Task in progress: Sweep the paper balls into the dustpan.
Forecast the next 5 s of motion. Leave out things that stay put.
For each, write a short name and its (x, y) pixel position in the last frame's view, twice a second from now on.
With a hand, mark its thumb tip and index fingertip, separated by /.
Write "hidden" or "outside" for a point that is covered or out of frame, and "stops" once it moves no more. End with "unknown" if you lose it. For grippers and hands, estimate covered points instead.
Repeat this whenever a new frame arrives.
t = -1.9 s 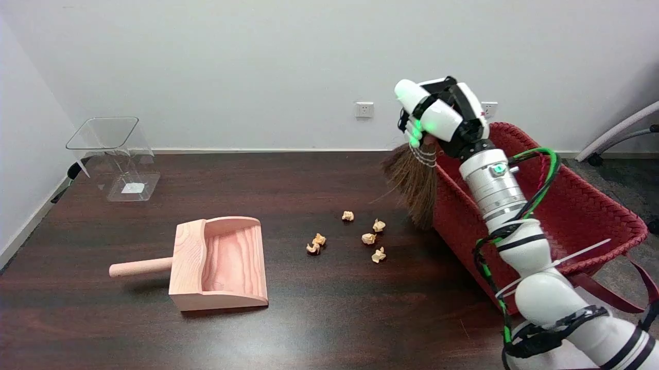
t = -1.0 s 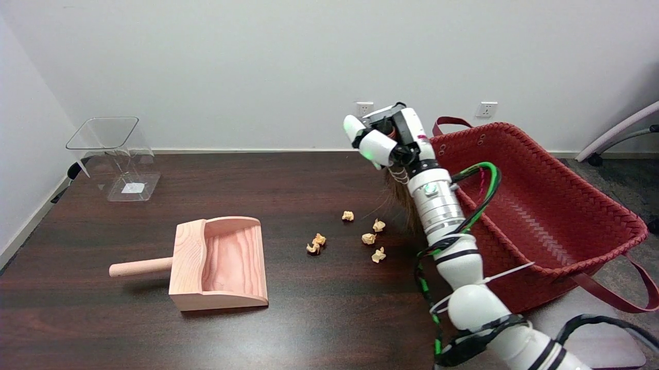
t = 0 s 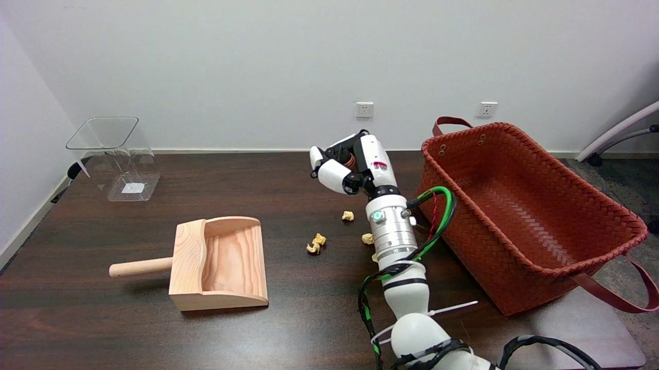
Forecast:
brown straw hand broom: (381, 203) (375, 209) (368, 216) (359, 223) (347, 221) (335, 220) (327, 222) (320, 220) (312, 217) (302, 212) (306, 205)
crumpled paper ball: (348, 216) (348, 216) (348, 216) hidden hidden hidden hidden hidden (290, 226) (274, 224) (270, 222)
crumpled paper ball: hidden hidden hidden hidden hidden hidden hidden hidden (297, 232) (277, 232) (273, 231)
crumpled paper ball: (369, 238) (369, 238) hidden hidden hidden hidden hidden hidden hidden (275, 247) (275, 246)
crumpled paper ball: (379, 255) hidden hidden hidden hidden hidden hidden hidden hidden (272, 261) (272, 263)
crumpled paper ball: (319, 239) (319, 239) (319, 239) (319, 239) (319, 239) (319, 239) hidden hidden hidden (269, 242) (269, 241)
crumpled paper ball: (313, 248) (313, 248) (313, 248) (313, 248) (313, 248) (313, 248) hidden hidden hidden (263, 254) (263, 251)
white robot hand: (314, 148)/(334, 174) (307, 153)/(328, 179) (300, 158)/(320, 184) (288, 164)/(308, 190) (278, 155)/(298, 184) (271, 151)/(289, 182) (267, 149)/(284, 181) (268, 139)/(283, 173) (272, 131)/(284, 166) (274, 119)/(284, 157) (280, 109)/(289, 149)

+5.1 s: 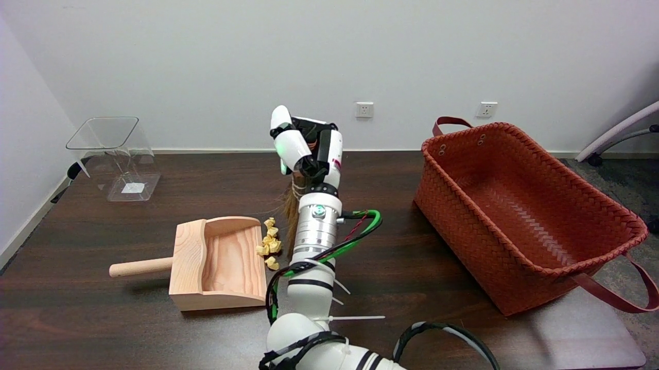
brown straw hand broom: (308, 203) (332, 190) (366, 187) (381, 200) (370, 205) (347, 211) (321, 219) (287, 223) (242, 226) (235, 211) (229, 195)
crumpled paper ball: (270, 222) (270, 222) (270, 222) (270, 222) (270, 222) (270, 222) (270, 222) hidden hidden hidden (210, 256)
crumpled paper ball: (273, 231) (273, 231) (273, 231) (273, 231) (273, 231) (273, 231) (273, 231) hidden hidden hidden (217, 261)
crumpled paper ball: (275, 246) (275, 246) (275, 246) (275, 246) (275, 246) (275, 246) (275, 246) hidden hidden hidden (214, 263)
crumpled paper ball: (272, 263) (272, 263) (272, 263) (272, 263) (272, 263) (272, 263) (272, 263) (272, 263) hidden hidden (210, 286)
crumpled paper ball: (269, 240) (269, 240) (269, 240) (269, 240) (269, 240) (269, 240) (269, 240) (269, 240) hidden hidden (209, 261)
white robot hand: (281, 107)/(290, 148) (289, 95)/(304, 135) (314, 97)/(331, 135) (324, 120)/(343, 154) (310, 130)/(330, 161) (282, 142)/(303, 170) (248, 155)/(270, 182) (205, 161)/(228, 187) (171, 156)/(197, 187) (158, 127)/(187, 163) (145, 98)/(177, 139)

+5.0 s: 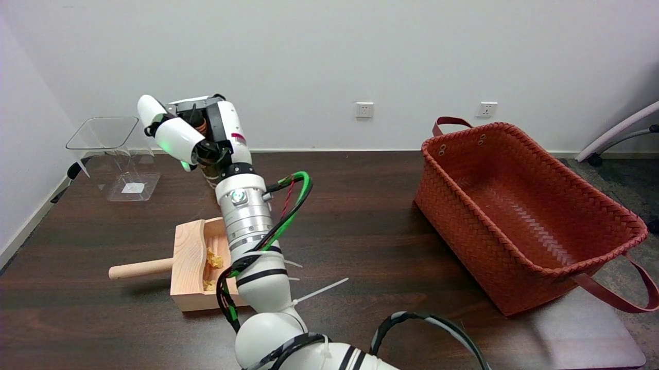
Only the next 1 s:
brown straw hand broom: (229, 195) (262, 183) (312, 171)
white robot hand: (145, 98)/(177, 139) (185, 86)/(213, 126) (240, 71)/(266, 111)

